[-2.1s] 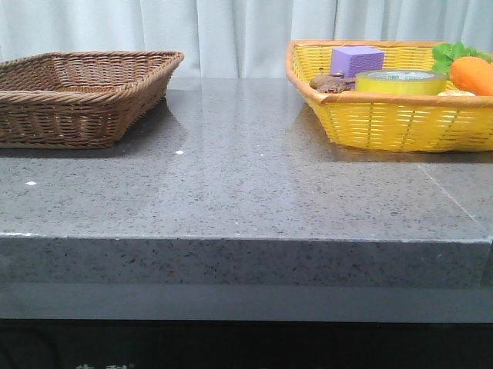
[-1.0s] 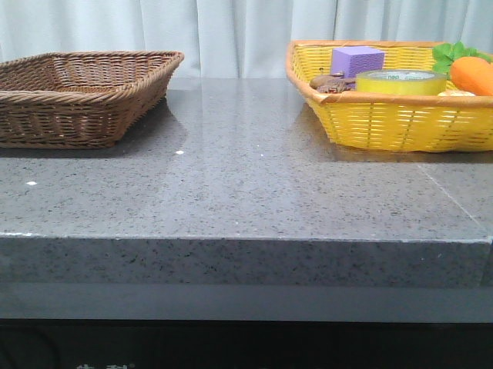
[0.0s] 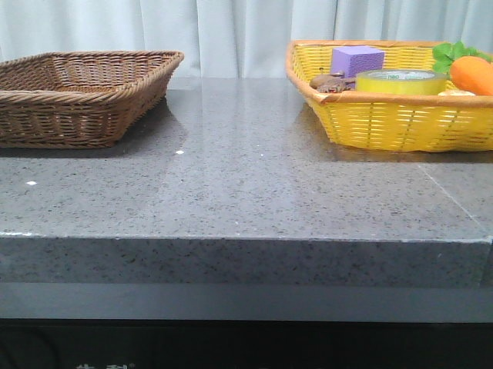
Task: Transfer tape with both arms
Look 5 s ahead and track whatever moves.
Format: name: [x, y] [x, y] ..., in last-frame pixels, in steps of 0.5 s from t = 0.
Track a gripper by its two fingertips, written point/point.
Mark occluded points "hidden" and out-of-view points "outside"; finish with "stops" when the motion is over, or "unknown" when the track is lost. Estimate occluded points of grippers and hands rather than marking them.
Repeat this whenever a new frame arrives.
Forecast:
yellow tape roll: [401, 92] [401, 92] [401, 92] [401, 92] [401, 92] [403, 92] [407, 59] [365, 22] [274, 1] [224, 115] [204, 164]
toy carrot with green leaves: [470, 74] [470, 74] [470, 74] [470, 74] [470, 74] [469, 74] [472, 72] [467, 77] [452, 92] stops
robot's right gripper: outside outside outside outside [353, 57]/[399, 55] [357, 89]/[380, 87] [363, 82]/[378, 81] outside outside [176, 97]/[196, 98] [157, 143]/[185, 141]

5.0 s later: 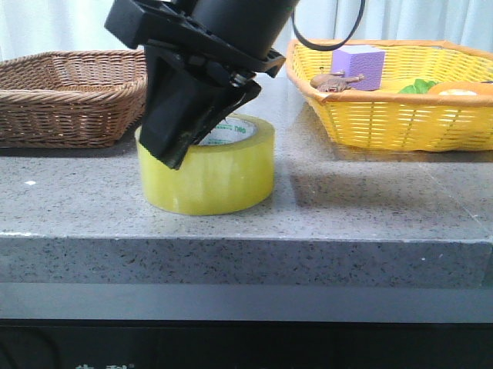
yellow tape roll: [204, 164] [204, 164] [204, 164] [204, 164] [204, 164] [204, 164] [204, 164] [205, 163] [195, 129] [156, 2] [84, 55]
robot's left gripper: outside outside outside outside outside outside [91, 99]/[139, 92] [148, 149]/[190, 146] [161, 132]/[178, 131] outside [4, 26]/[19, 26]
robot's right gripper: [159, 142]/[184, 141] [150, 28]/[180, 35] outside outside outside stops

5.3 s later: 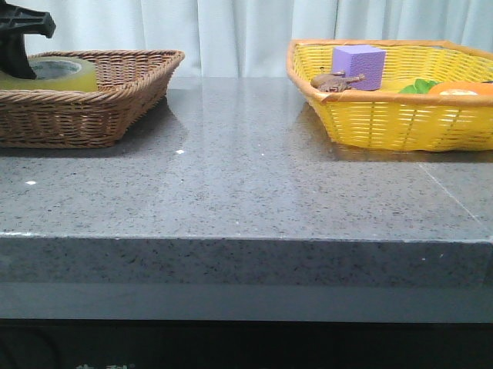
robot's left gripper: [6, 79]/[21, 79] outside/[23, 28] outside outside stops

